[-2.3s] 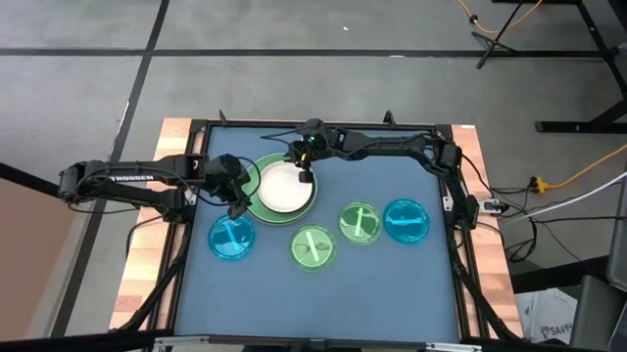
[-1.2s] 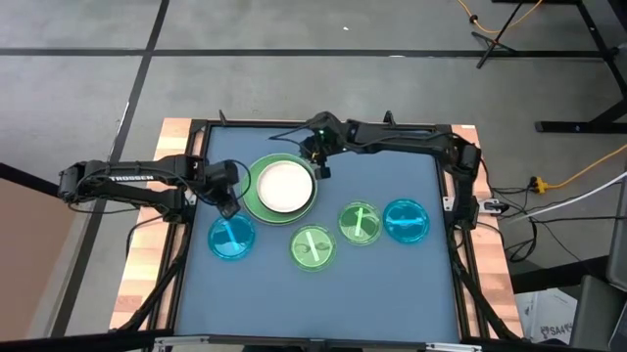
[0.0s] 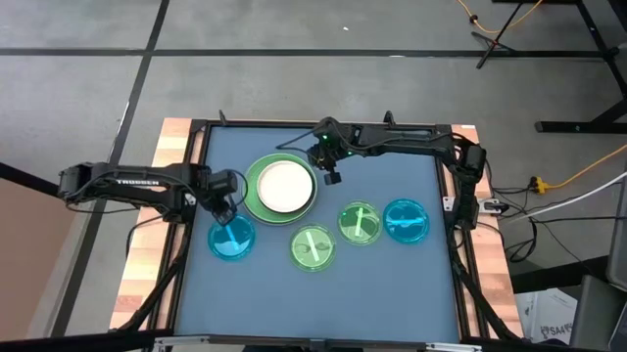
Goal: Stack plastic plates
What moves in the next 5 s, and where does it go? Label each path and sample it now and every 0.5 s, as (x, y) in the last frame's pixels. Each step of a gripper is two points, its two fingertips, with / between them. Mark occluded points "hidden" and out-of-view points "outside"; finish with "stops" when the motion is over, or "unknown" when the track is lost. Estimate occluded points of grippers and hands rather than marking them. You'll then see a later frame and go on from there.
translucent blue plastic plate: (231, 237) (231, 237) (231, 237) (231, 237) (232, 236) (234, 234) (236, 235) (245, 240) (259, 243) (278, 232) (287, 208)
robot's left gripper: (224, 210)/(227, 213) (225, 211)/(228, 214) (227, 214)/(230, 217) (226, 214)/(229, 217) (226, 214)/(229, 217) (228, 216)/(228, 216) (228, 217)/(228, 217) (233, 224)/(233, 224) (251, 225)/(251, 225) (267, 215)/(267, 215) (272, 198)/(272, 198)
robot's right gripper: (311, 163)/(310, 159) (311, 163)/(310, 159) (311, 163)/(310, 159) (311, 163)/(310, 159) (311, 163)/(310, 159) (311, 163)/(310, 159) (311, 163)/(310, 159) (315, 158)/(314, 154) (329, 158)/(328, 154) (334, 158)/(333, 154) (334, 158)/(333, 154)

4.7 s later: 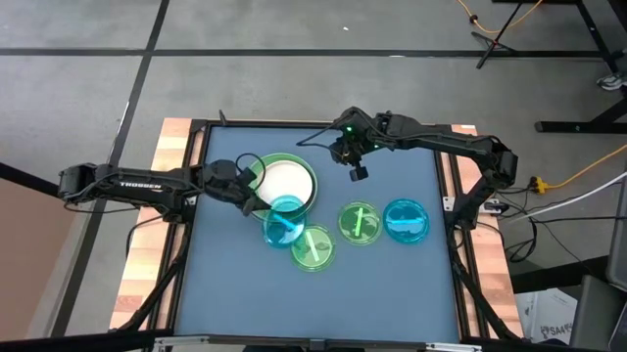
translucent blue plastic plate: (284, 222) (289, 199) (288, 185) stops
robot's left gripper: (271, 207)/(271, 208) (272, 190)/(272, 190) (268, 175)/(268, 175) (267, 179)/(267, 179) (267, 182)/(267, 182) (266, 180)/(267, 181) (265, 180)/(268, 181) (266, 176)/(268, 177) stops
robot's right gripper: (334, 158)/(333, 154) (334, 158)/(333, 154) (334, 158)/(333, 154) (334, 158)/(333, 154) (334, 158)/(333, 154) (334, 158)/(333, 154) (335, 158)/(334, 154) (337, 160)/(336, 156) (339, 172)/(338, 168) (351, 196)/(349, 193) (355, 204)/(353, 201)

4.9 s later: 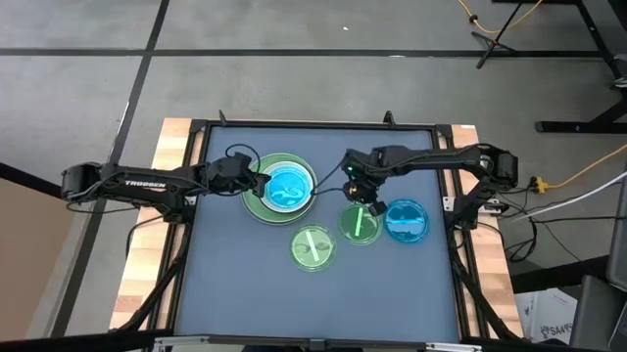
translucent green plastic plate: (360, 223) (360, 223) (360, 223) (360, 223) (360, 222) (360, 221) (360, 221) (360, 221) (360, 220) (357, 221) (348, 215)
robot's right gripper: (355, 203)/(353, 200) (355, 206)/(354, 203) (350, 196)/(349, 193) (350, 200)/(349, 197) (350, 205)/(349, 202) (350, 204)/(349, 201) (350, 204)/(349, 201) (350, 204)/(349, 201) (350, 203)/(350, 202) (349, 203)/(349, 202) (339, 195)/(339, 195)

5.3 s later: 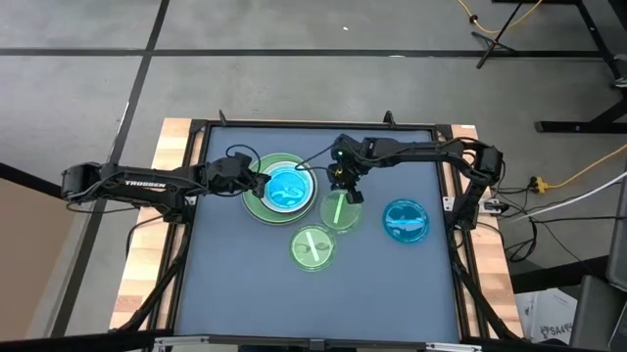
translucent green plastic plate: (341, 211) (327, 200) (310, 194) (293, 187) (288, 185) stops
robot's left gripper: (269, 176)/(271, 178) (271, 184)/(273, 186) (273, 199)/(275, 201) (273, 210)/(274, 213) stops
robot's right gripper: (332, 189)/(332, 189) (322, 179)/(322, 179) (312, 172)/(312, 172) (303, 158)/(303, 158) (295, 158)/(295, 158) (294, 164)/(294, 164) (295, 164)/(295, 164) (295, 164)/(295, 161) (296, 165)/(296, 161) (306, 157)/(307, 154) (303, 167)/(303, 164)

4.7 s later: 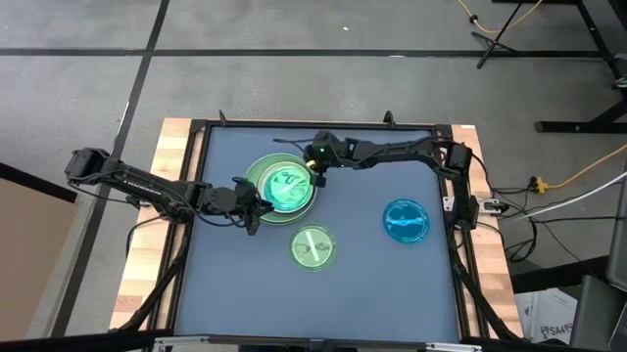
robot's left gripper: (273, 205)/(274, 208) (273, 205)/(274, 208) (273, 205)/(274, 208) (273, 205)/(274, 208) (273, 205)/(274, 208) (273, 205)/(274, 208) (275, 204)/(276, 207) (279, 213)/(280, 215) (291, 226)/(293, 228) (292, 244)/(296, 246) (284, 246)/(287, 247)
robot's right gripper: (306, 161)/(307, 158) (301, 172)/(301, 168) (301, 167)/(301, 163) (304, 166)/(305, 162) (299, 179)/(300, 175) (302, 173)/(302, 169) (325, 172)/(324, 168) (351, 178)/(350, 174) (356, 185)/(356, 181) (354, 184)/(353, 180) (352, 183)/(351, 179)

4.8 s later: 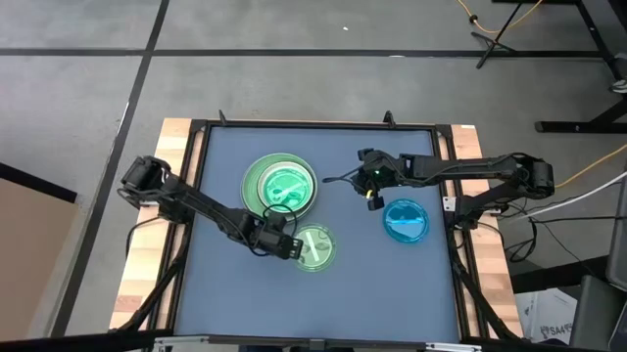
translucent green plastic plate: (312, 247) (312, 247) (312, 247) (312, 249) (314, 250) (316, 248) (302, 211) (287, 188) stops
robot's left gripper: (287, 248)/(291, 249) (285, 242)/(289, 243) (288, 245)/(292, 246) (289, 246)/(292, 247) (292, 249)/(292, 249) (296, 237)/(296, 237) (284, 197)/(284, 197) (272, 171)/(272, 171) stops

